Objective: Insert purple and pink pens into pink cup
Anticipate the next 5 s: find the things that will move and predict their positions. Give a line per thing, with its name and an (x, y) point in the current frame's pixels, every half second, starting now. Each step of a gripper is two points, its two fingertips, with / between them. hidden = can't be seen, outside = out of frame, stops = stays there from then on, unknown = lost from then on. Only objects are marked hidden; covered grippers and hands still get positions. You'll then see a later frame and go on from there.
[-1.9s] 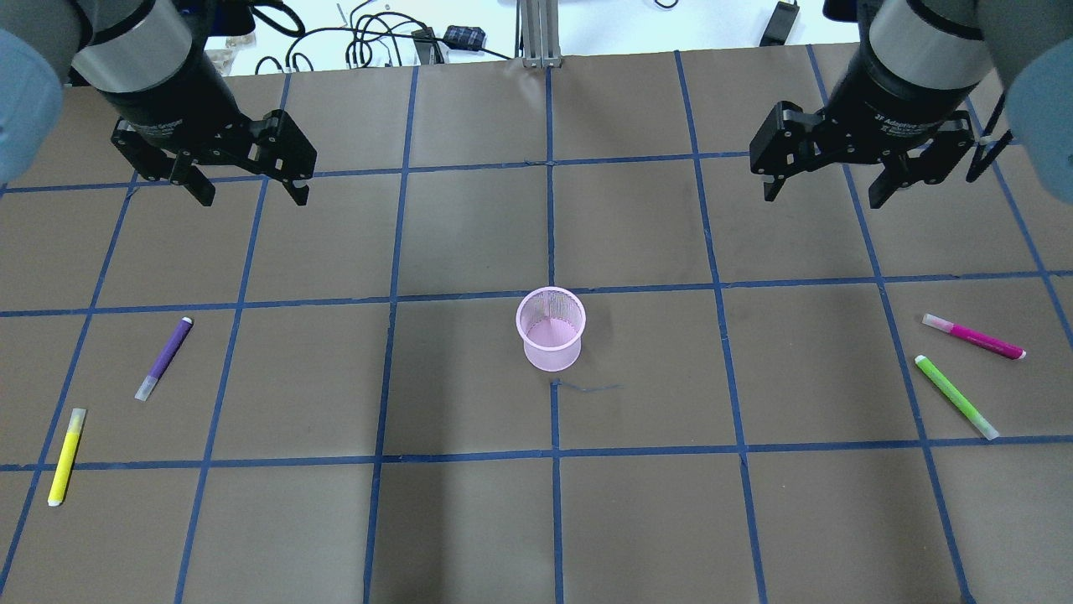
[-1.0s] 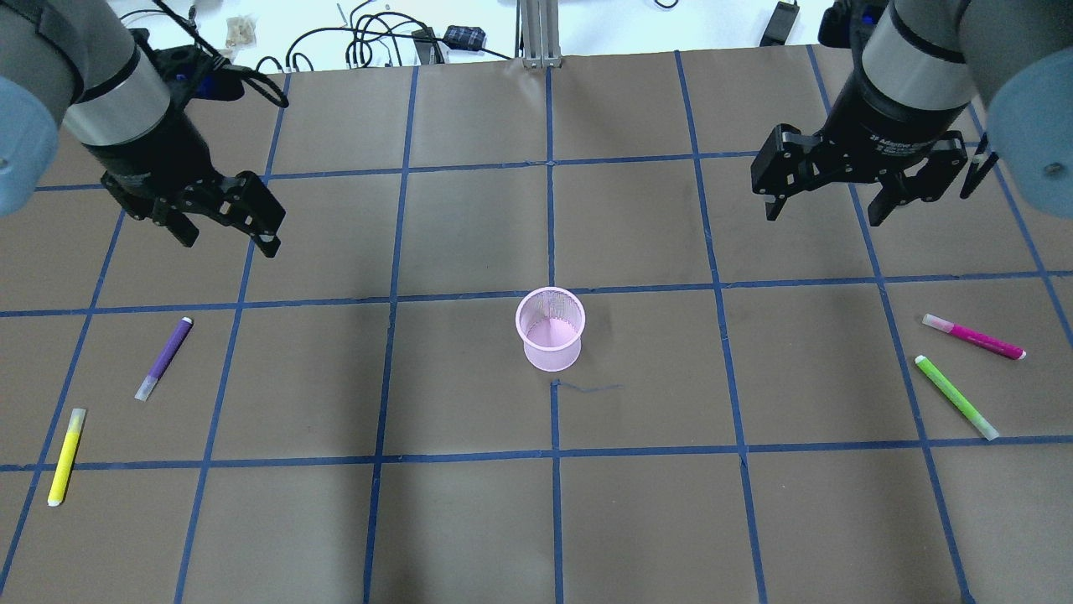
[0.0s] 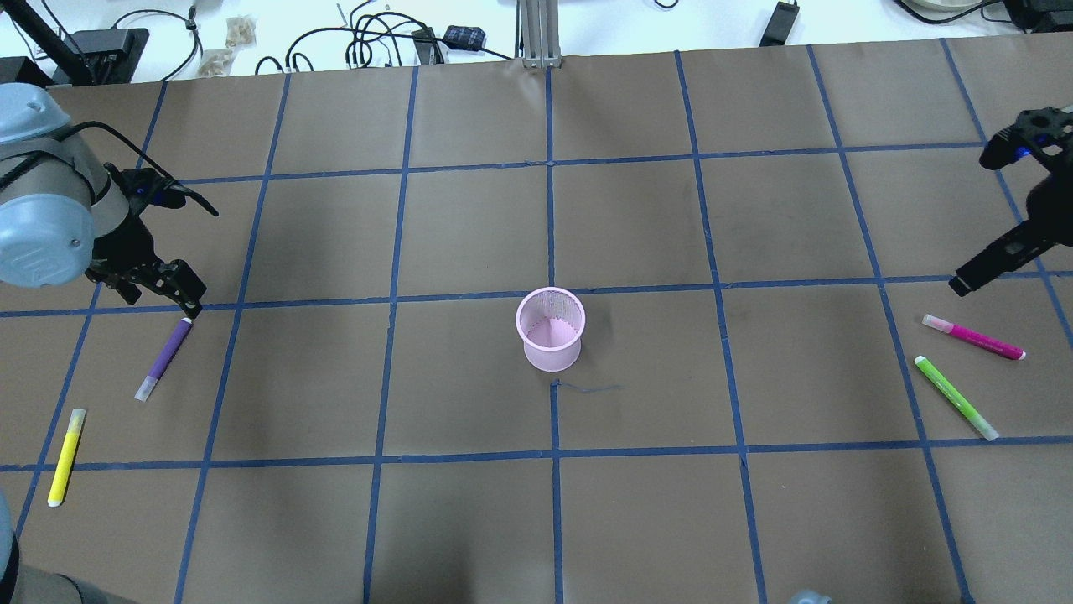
pink pen: (974, 337) (974, 337) (974, 337) (974, 337) (974, 337) (973, 342) (1002, 311) (927, 227) (776, 216) (689, 218) hidden
robot's left gripper: (140, 301)/(197, 313) (154, 318)/(202, 334) (166, 325)/(208, 341) (167, 326)/(208, 340) (166, 323)/(206, 338) (168, 324)/(204, 337) (173, 327)/(204, 338) (178, 330)/(202, 339) (183, 331)/(198, 337) (182, 327)/(191, 330) (169, 302)/(177, 305)
robot's right gripper: (956, 286)/(1012, 254) (1024, 323)/(1047, 273) (1024, 339)/(1032, 284) (1015, 357)/(1018, 302) (1004, 374)/(1004, 323) (1014, 367)/(1013, 346) (1053, 328)/(1053, 318) (996, 229)/(995, 217) (824, 208)/(824, 195) (691, 251)/(692, 238) (662, 287)/(663, 274)

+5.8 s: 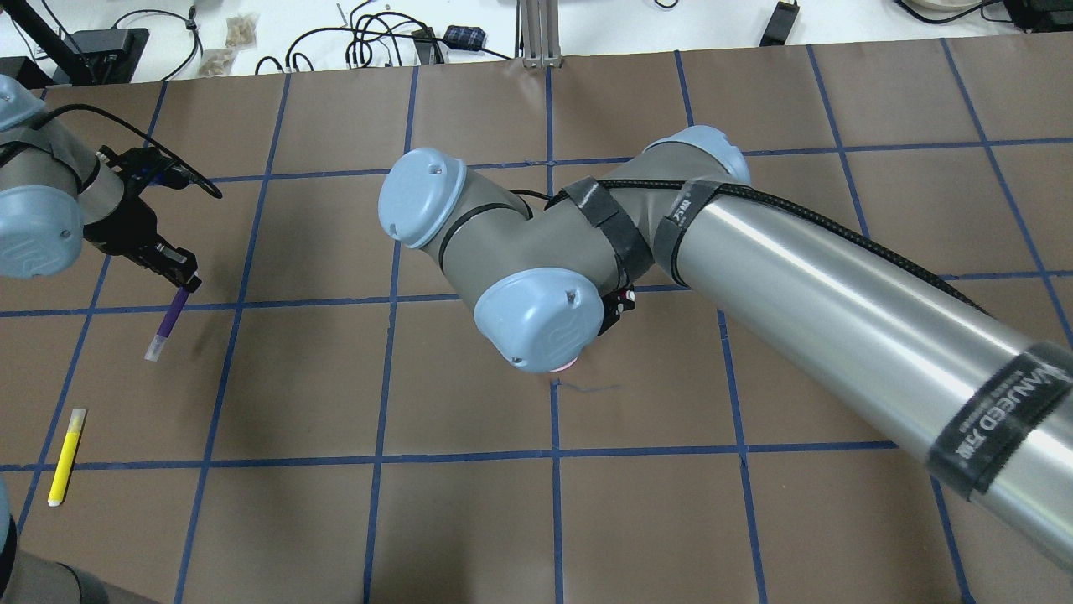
purple pen: (168, 322) (188, 309) (209, 290) (232, 261) (305, 240) (409, 229) (472, 240) (528, 252) (530, 265) (536, 278) (541, 288)
robot's left gripper: (188, 284)/(197, 287) (206, 269)/(214, 272) (222, 249)/(230, 252) (246, 217)/(255, 221) (309, 192)/(318, 198) (424, 177)/(435, 182) (522, 184)/(535, 184) (520, 202)/(533, 202) (521, 218)/(532, 217) (529, 232)/(540, 232) (534, 242)/(546, 242)
robot's right gripper: (630, 305)/(629, 292) (628, 307)/(627, 295) (618, 308)/(617, 285) (628, 307)/(633, 238) (726, 239)/(775, 182) (745, 208)/(825, 191) (746, 192)/(830, 186) (756, 188)/(845, 182) stops

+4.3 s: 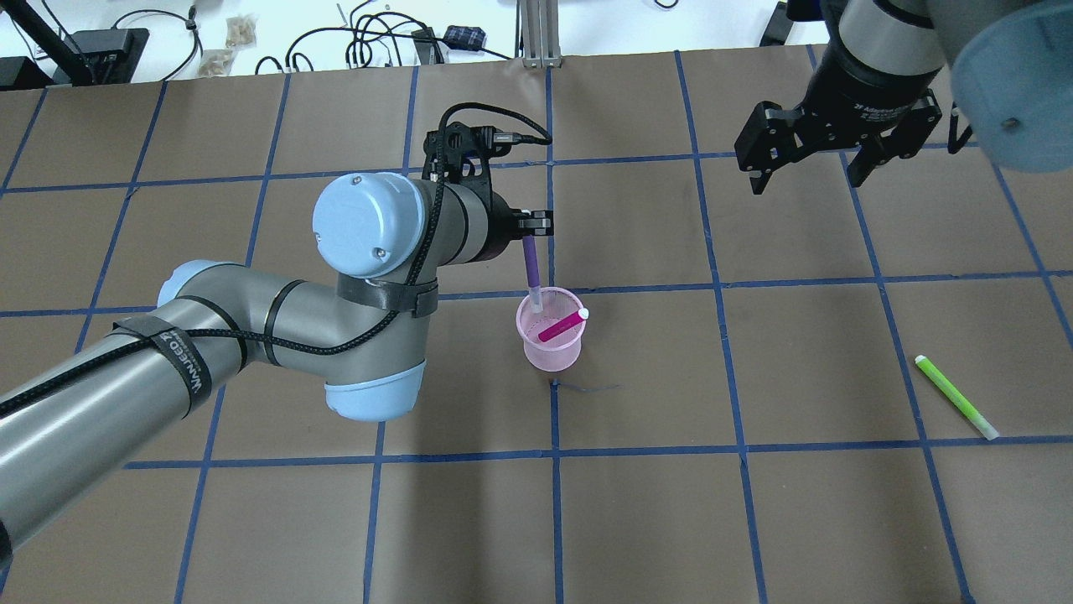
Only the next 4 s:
purple pen: (533, 273) (539, 283) (543, 295) (543, 305) stops
robot's left gripper: (524, 225)/(535, 225) (531, 238)/(543, 238) (536, 248)/(548, 248) (535, 257)/(549, 257) (513, 246)/(554, 245) (442, 190)/(505, 182) (311, 186)/(388, 189) (268, 210)/(352, 214) (268, 205)/(352, 207)

